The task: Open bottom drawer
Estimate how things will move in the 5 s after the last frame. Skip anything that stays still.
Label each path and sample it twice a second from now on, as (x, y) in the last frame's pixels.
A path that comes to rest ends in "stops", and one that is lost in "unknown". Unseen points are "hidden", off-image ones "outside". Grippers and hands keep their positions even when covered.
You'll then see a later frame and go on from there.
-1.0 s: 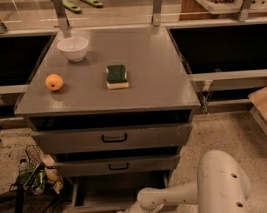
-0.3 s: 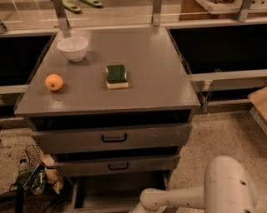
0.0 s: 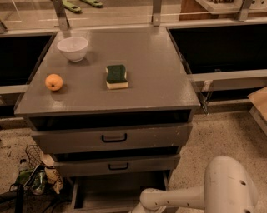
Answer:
grey drawer: (120, 194) (120, 194) (120, 194) (120, 194) (120, 194) (120, 194) (120, 194) (120, 195) (120, 196) (120, 198) (120, 201)

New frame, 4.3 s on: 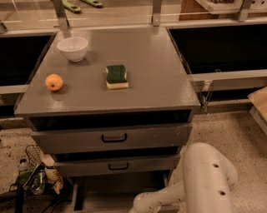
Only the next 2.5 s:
grey drawer: (120, 197) (120, 200) (120, 204) (121, 206) stops

